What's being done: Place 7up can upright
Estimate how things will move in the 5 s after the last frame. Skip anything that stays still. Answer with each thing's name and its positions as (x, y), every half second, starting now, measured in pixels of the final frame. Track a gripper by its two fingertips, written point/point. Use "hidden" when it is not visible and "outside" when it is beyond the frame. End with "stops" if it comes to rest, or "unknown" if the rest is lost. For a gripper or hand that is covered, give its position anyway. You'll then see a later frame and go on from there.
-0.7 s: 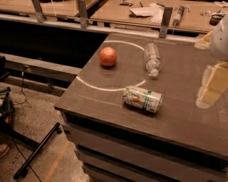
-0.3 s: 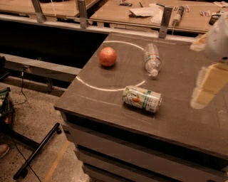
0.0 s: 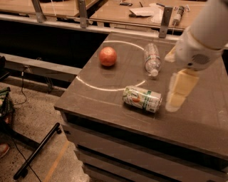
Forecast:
white and green 7up can: (142, 99) (142, 99) (142, 99) (142, 99) (142, 99) (142, 99) (142, 99) (143, 98) (143, 95) (144, 89) (147, 81)
robot gripper with yellow fingers: (172, 109)/(166, 59) (142, 111)/(144, 65) (125, 113)/(130, 69) (117, 116)/(123, 73) (119, 115)/(126, 74) (121, 113)/(131, 74) (125, 111)/(133, 76) (128, 105)/(135, 84) (129, 100)/(136, 83) (130, 93)/(136, 77) (134, 81)/(140, 68)

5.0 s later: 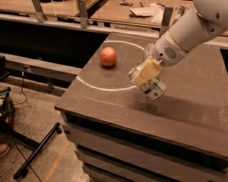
white and green 7up can: (147, 81) (151, 79) (154, 79) (154, 79) (153, 77) (154, 74) (156, 73) (154, 77) (157, 82) (163, 88) (168, 90)
robot gripper with yellow fingers: (134, 81)/(140, 68) (141, 77)/(145, 64) (145, 76)/(149, 64) (146, 76)/(150, 64) (148, 75)/(152, 62) (151, 75)/(156, 59) (152, 76)/(159, 58) (149, 82)/(155, 61) (151, 87)/(156, 66) (156, 92)/(161, 72) (163, 97)/(169, 73)

